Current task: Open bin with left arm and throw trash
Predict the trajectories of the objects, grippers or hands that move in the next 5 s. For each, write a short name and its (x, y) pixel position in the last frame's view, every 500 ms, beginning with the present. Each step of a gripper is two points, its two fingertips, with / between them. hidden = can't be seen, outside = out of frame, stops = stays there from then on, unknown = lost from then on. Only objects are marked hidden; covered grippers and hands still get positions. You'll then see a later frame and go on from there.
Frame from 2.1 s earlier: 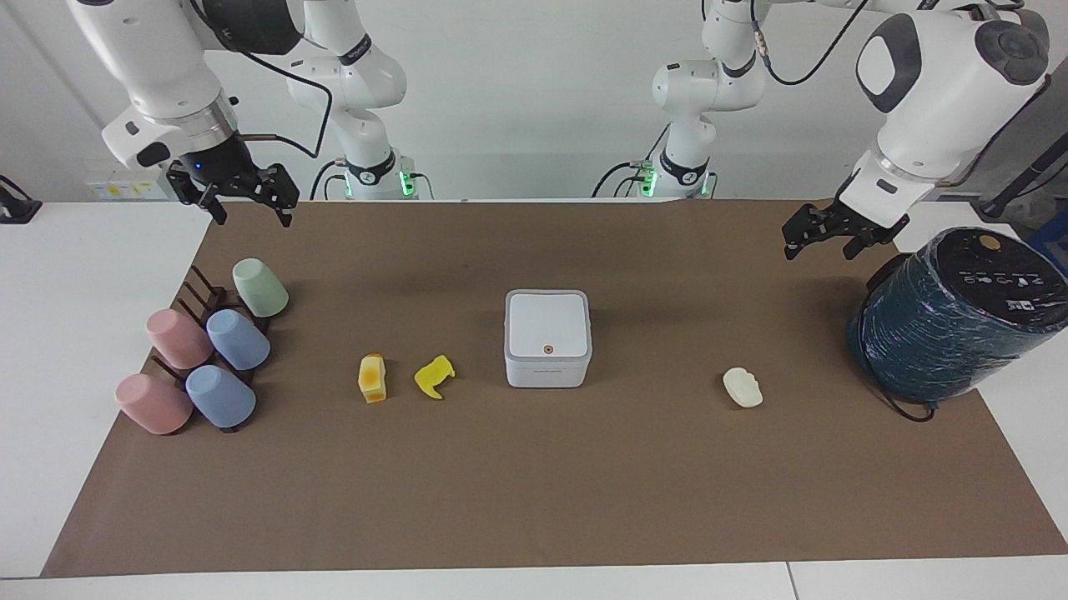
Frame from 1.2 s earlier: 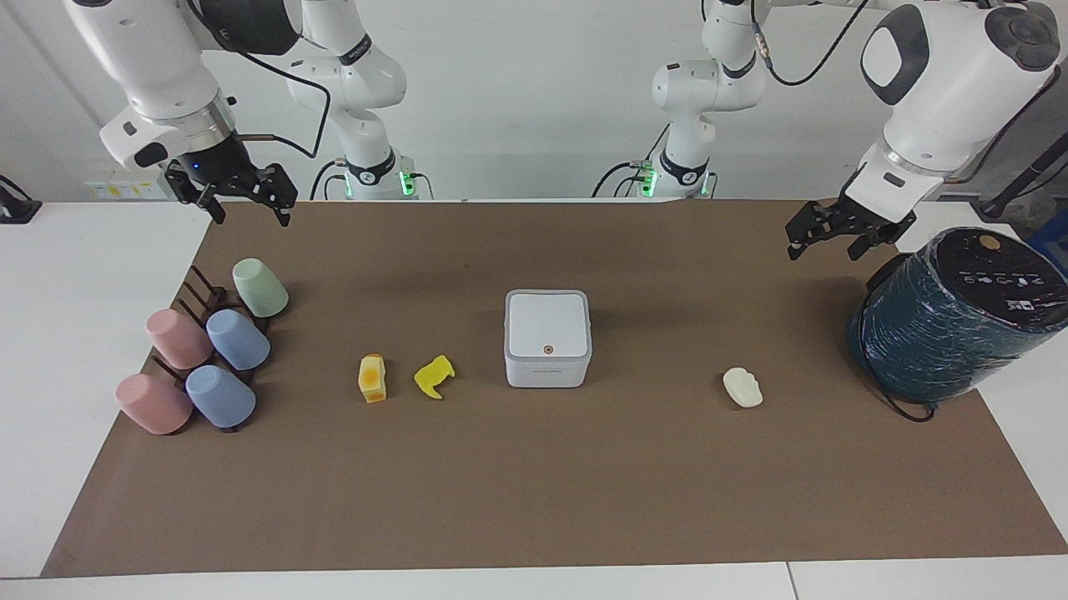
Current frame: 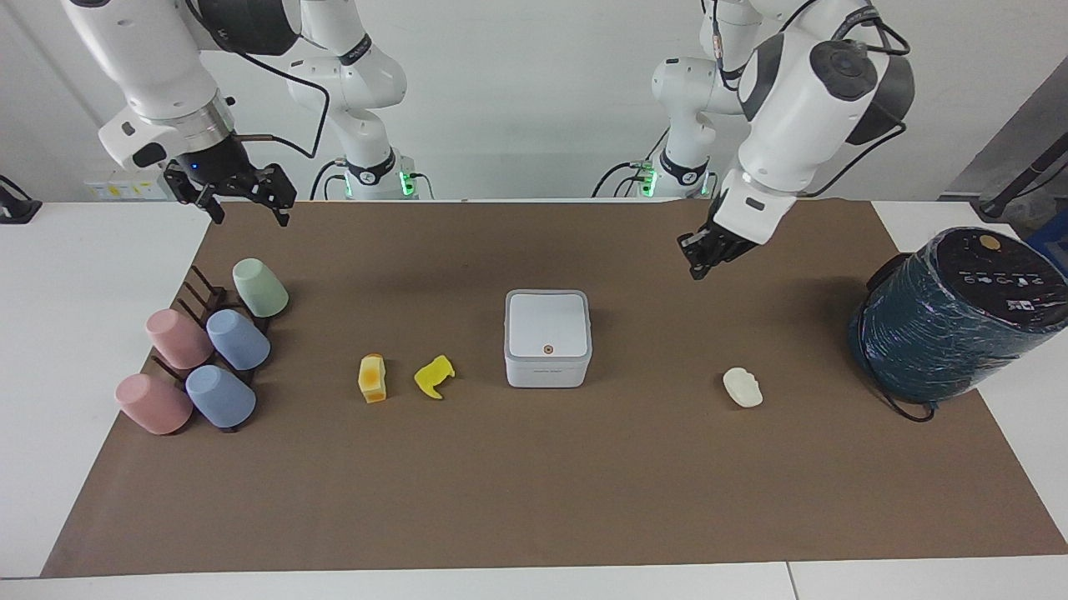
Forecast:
white bin lid: (547, 323) (547, 323) (547, 323) (547, 323) (547, 317) (547, 305) (547, 285) stops
orange-yellow sponge chunk: (372, 378) (372, 378) (372, 378) (372, 378) (372, 378) (371, 379) (375, 376) (434, 355) (507, 337) (527, 327) (535, 320)
robot's left gripper: (632, 298)/(633, 298) (578, 325)/(579, 325) (547, 335)/(548, 335) (540, 337)/(540, 337) (559, 327)/(560, 327) (678, 318)/(679, 317) (769, 301)/(770, 301) (806, 258)/(807, 258) (812, 232)/(829, 232) (798, 240)/(856, 240) (798, 246)/(857, 245)
robot's right gripper: (223, 220)/(283, 222) (225, 235)/(285, 236) (278, 311)/(336, 306) (318, 366)/(372, 359) (340, 378)/(389, 370) (353, 379)/(383, 372) (369, 370)/(373, 369) (445, 347)/(448, 346) (517, 328)/(520, 328) (535, 319)/(541, 318) (527, 319)/(561, 309)

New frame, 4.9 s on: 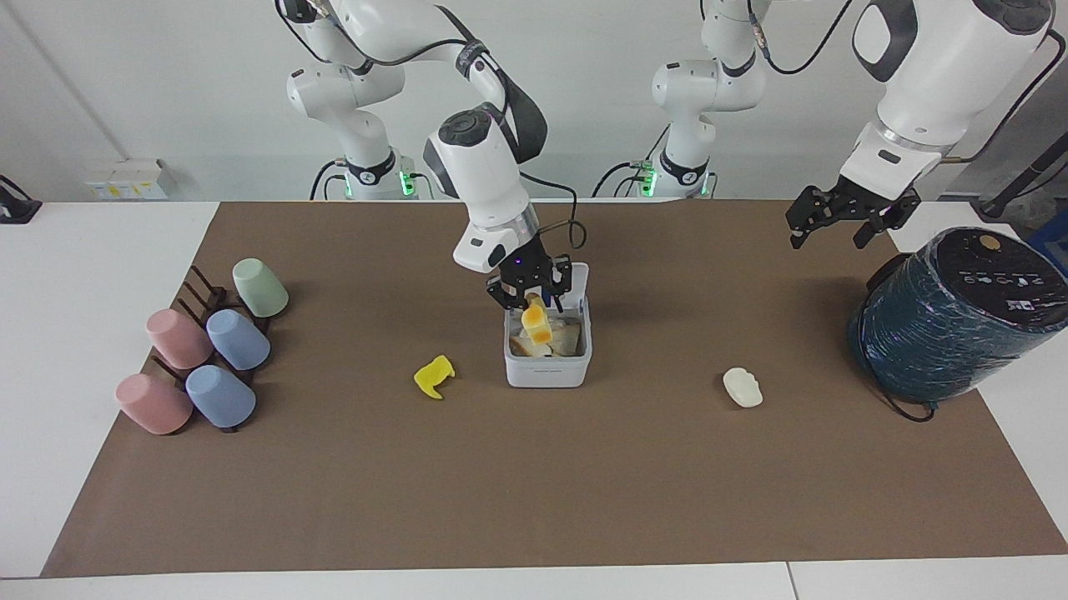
robot's left gripper: (800, 243)/(859, 242) (793, 253)/(851, 252) (792, 250)/(849, 249) (792, 250)/(850, 249) (787, 281)/(844, 281) (760, 364)/(811, 364) (726, 382)/(771, 382) (713, 378)/(746, 378) (716, 385)/(756, 385) (713, 389)/(757, 388) (727, 394)/(743, 394)
robot's right gripper: (531, 319)/(559, 311) (527, 317)/(565, 306) (522, 315)/(571, 302) (518, 313)/(568, 299) (428, 299)/(482, 290) (387, 355)/(437, 348) (406, 386)/(452, 371) (414, 387)/(456, 366) (408, 390)/(450, 369) (426, 385)/(438, 379) (411, 374)/(416, 373)

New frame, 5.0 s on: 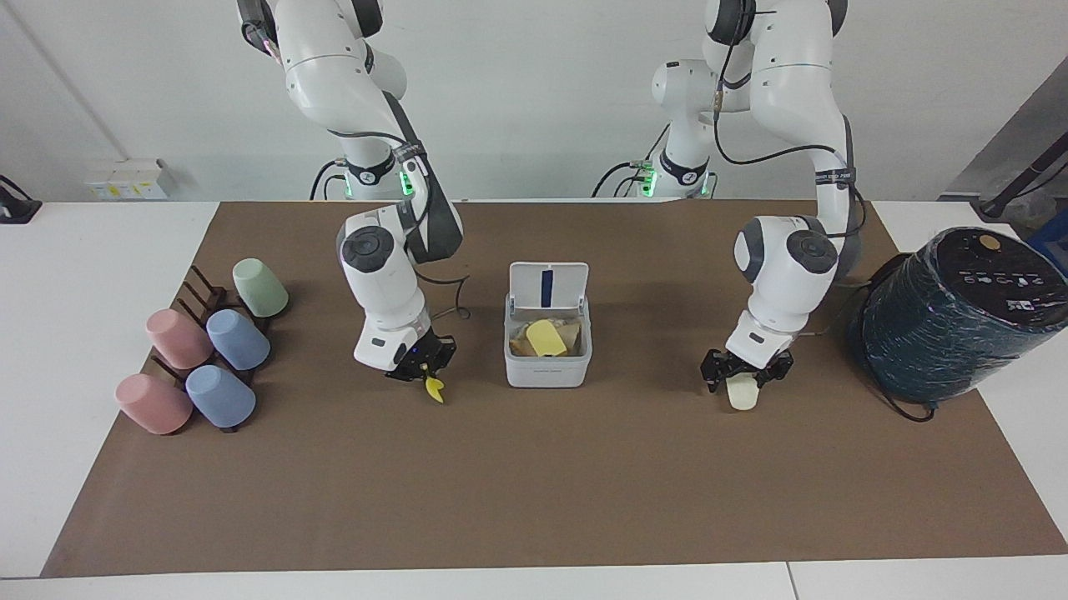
curved yellow sponge scrap: (432, 382) (396, 368) (374, 331) (406, 318) (410, 317) (417, 315) (457, 315) (538, 318) (552, 328) (555, 328) (568, 330)
white oval scrap: (743, 390) (734, 393) (669, 362) (569, 328) (557, 322) (540, 325) (522, 333) stops
robot's left gripper: (729, 395)/(742, 394) (738, 392)/(744, 392) (669, 360)/(675, 359) (561, 322)/(567, 322) (539, 313)/(574, 310) (575, 305)/(622, 298) (747, 286)/(793, 280) (786, 256)/(835, 252) (778, 254)/(832, 250) (764, 283)/(818, 281) (774, 278)/(827, 275)
robot's right gripper: (408, 372)/(413, 371) (374, 353)/(378, 351) (372, 328)/(377, 327) (407, 312)/(412, 312) (412, 311)/(417, 310) (434, 305)/(439, 305) (521, 310)/(525, 309) (546, 318)/(550, 317) (547, 328)/(558, 327) (533, 325)/(571, 322) (505, 313)/(557, 309)

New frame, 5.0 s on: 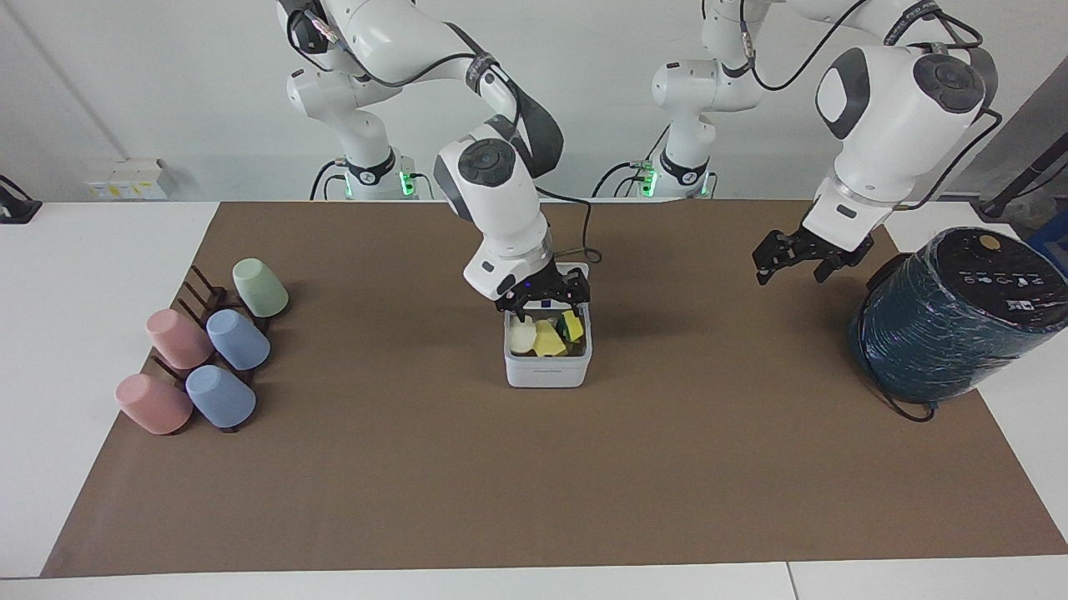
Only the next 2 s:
robot's right gripper: (498, 314)/(551, 309) (353, 330)/(413, 332) (250, 281)/(313, 284) (199, 228)/(262, 229) (218, 233)/(280, 232)

